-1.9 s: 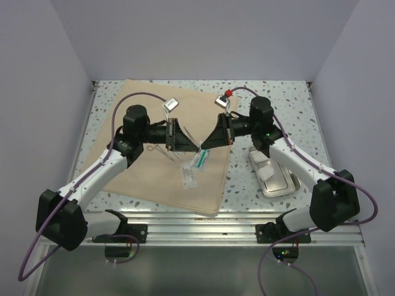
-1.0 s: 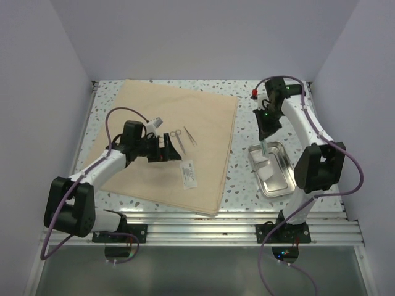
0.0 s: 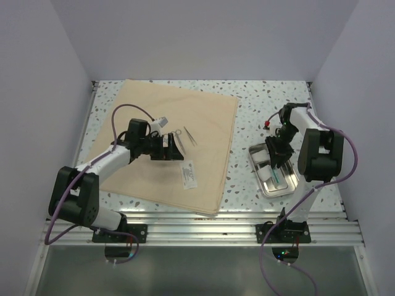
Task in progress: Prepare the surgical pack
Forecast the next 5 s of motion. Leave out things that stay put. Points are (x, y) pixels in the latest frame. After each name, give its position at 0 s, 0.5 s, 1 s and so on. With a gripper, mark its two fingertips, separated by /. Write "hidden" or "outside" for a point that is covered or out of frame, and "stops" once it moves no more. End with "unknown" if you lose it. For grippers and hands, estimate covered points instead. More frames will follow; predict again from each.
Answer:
white printed packet: (189, 175) (189, 175) (189, 175) (189, 175) (191, 174) (191, 172) (194, 161) (196, 160) (198, 158) (209, 154) (239, 146)
robot's left gripper: (170, 158)/(183, 158) (167, 157)/(182, 156) (181, 165)/(188, 164) (180, 170)/(185, 168) (182, 172)/(187, 171) (187, 168)/(187, 168) (190, 154)/(190, 154) (192, 154)/(192, 154) (193, 152)/(193, 152) (194, 151)/(195, 151) (166, 152)/(181, 150)
robot's right gripper: (272, 168)/(278, 168) (256, 145)/(275, 136) (223, 144)/(243, 141) (224, 150)/(243, 147) (225, 154)/(243, 150) (223, 153)/(238, 151) (202, 154)/(212, 154) (199, 150)/(204, 150) (199, 155)/(204, 155) (197, 156)/(197, 156) (225, 136)/(225, 136)

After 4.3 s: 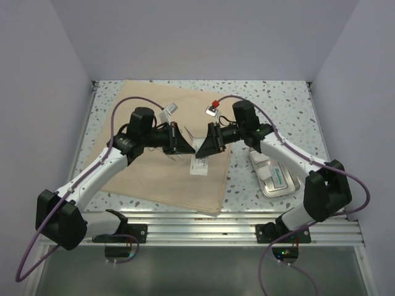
white printed packet: (199, 157) (230, 149) (262, 158) (273, 169) (272, 169) (276, 167) stops
robot's left gripper: (195, 151)/(195, 151) (170, 150)/(185, 147) (164, 159)/(180, 158) (164, 159)/(179, 160) (163, 160)/(178, 161) (163, 161)/(178, 161) (157, 159)/(174, 157) (148, 152)/(167, 145) (164, 138)/(181, 131) (180, 135)/(195, 131) (182, 137)/(192, 134)
robot's right gripper: (196, 156)/(197, 156) (211, 140)/(211, 140) (271, 159)/(271, 159) (270, 164)/(270, 164) (265, 166)/(266, 166) (262, 161)/(281, 161) (266, 142)/(288, 142) (247, 135)/(268, 139) (241, 137)/(260, 142) (242, 149)/(261, 153) (241, 151)/(260, 155)

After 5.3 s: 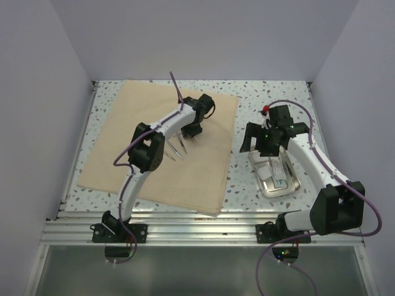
metal tweezers: (191, 136) (191, 136) (197, 143) (206, 147) (221, 152) (254, 160) (267, 170) (271, 174) stops
ring-handled forceps: (161, 152) (161, 152) (161, 152) (161, 152) (161, 152) (161, 152) (161, 152) (161, 152) (162, 151) (169, 151) (183, 152)
robot's left gripper: (185, 137)/(192, 135) (190, 135)/(190, 135) (194, 141)/(194, 141) (207, 147)/(207, 147) (207, 149)/(211, 149) (175, 146)/(185, 143) (162, 157)/(172, 153) (162, 154)/(169, 151) (164, 153)/(165, 152) (167, 147)/(167, 147) (183, 148)/(183, 148)
robot's right gripper: (241, 151)/(260, 154) (241, 151)/(260, 155) (234, 145)/(250, 150) (209, 137)/(221, 146) (210, 142)/(210, 142) (266, 162)/(266, 162) (271, 166)/(275, 165) (262, 159)/(272, 157) (258, 158)/(267, 156) (237, 145)/(251, 145) (193, 137)/(203, 143)

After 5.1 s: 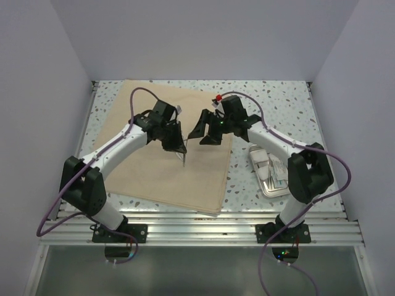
ring-handled forceps: (184, 152) (194, 152) (208, 150) (246, 161) (270, 169) stops
long metal scissors: (172, 147) (172, 147) (172, 147) (172, 147) (172, 147) (172, 147) (174, 150) (178, 153) (181, 153) stops
robot's left gripper: (185, 151)/(185, 151) (191, 150)/(191, 150) (186, 148)/(197, 146) (172, 147)/(185, 143) (167, 150)/(178, 146) (168, 147)/(176, 144) (173, 146)/(173, 146) (179, 140)/(179, 140) (176, 149)/(185, 147) (180, 153)/(186, 153) (181, 155)/(182, 155)
robot's right gripper: (190, 137)/(200, 142) (187, 140)/(193, 144) (207, 143)/(207, 143) (268, 156)/(269, 156) (266, 157)/(275, 154) (261, 154)/(271, 151) (257, 153)/(268, 150) (217, 140)/(233, 141) (203, 139)/(217, 144) (219, 143)/(234, 147) (219, 144)/(233, 148)

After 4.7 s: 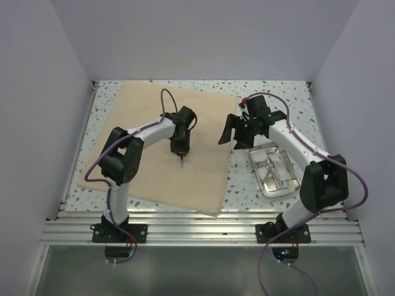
long metal scissors: (181, 153) (181, 154) (183, 158) (184, 160) (186, 162) (236, 148) (261, 162) (270, 166) stops
small metal scissors: (181, 141) hidden hidden hidden hidden (180, 142) (180, 142) (180, 142) (180, 142) (180, 144) (182, 154)
robot's left gripper: (180, 155)/(185, 155) (182, 155)/(182, 155) (184, 158)/(184, 158) (185, 162)/(185, 162) (186, 161)/(186, 161) (177, 149)/(187, 148) (172, 144)/(183, 143) (174, 143)/(182, 143) (180, 143)/(182, 143) (181, 145)/(181, 145) (182, 153)/(182, 153)
robot's right gripper: (219, 143)/(234, 148) (216, 144)/(230, 149) (193, 141)/(203, 146) (184, 148)/(193, 153) (184, 155)/(184, 155) (232, 136)/(232, 136) (271, 154)/(271, 154) (259, 151)/(272, 147) (254, 148)/(267, 146) (218, 140)/(230, 141) (187, 138)/(197, 145)

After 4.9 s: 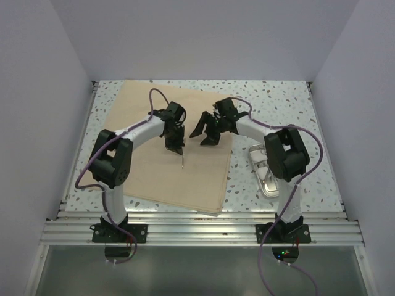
small metal scissors: (182, 154) (184, 155) (186, 155) (185, 155) (185, 154) (186, 155) (195, 155) (205, 154) (253, 150) (264, 165) (269, 172)
robot's left gripper: (182, 153)/(182, 153) (180, 156)/(185, 156) (184, 153)/(194, 154) (181, 155)/(188, 156) (184, 155)/(184, 155) (186, 157)/(186, 157) (191, 154)/(191, 154) (191, 153)/(195, 153) (172, 144)/(178, 143) (167, 148)/(173, 147) (169, 153)/(174, 152)
robot's right gripper: (190, 137)/(200, 144) (185, 143)/(195, 148) (233, 126)/(244, 133) (233, 136)/(244, 142) (227, 138)/(238, 144) (200, 141)/(209, 146) (189, 144)/(198, 150) (192, 148)/(192, 149) (262, 147)/(263, 147) (267, 159)/(284, 154) (280, 149)/(290, 149)

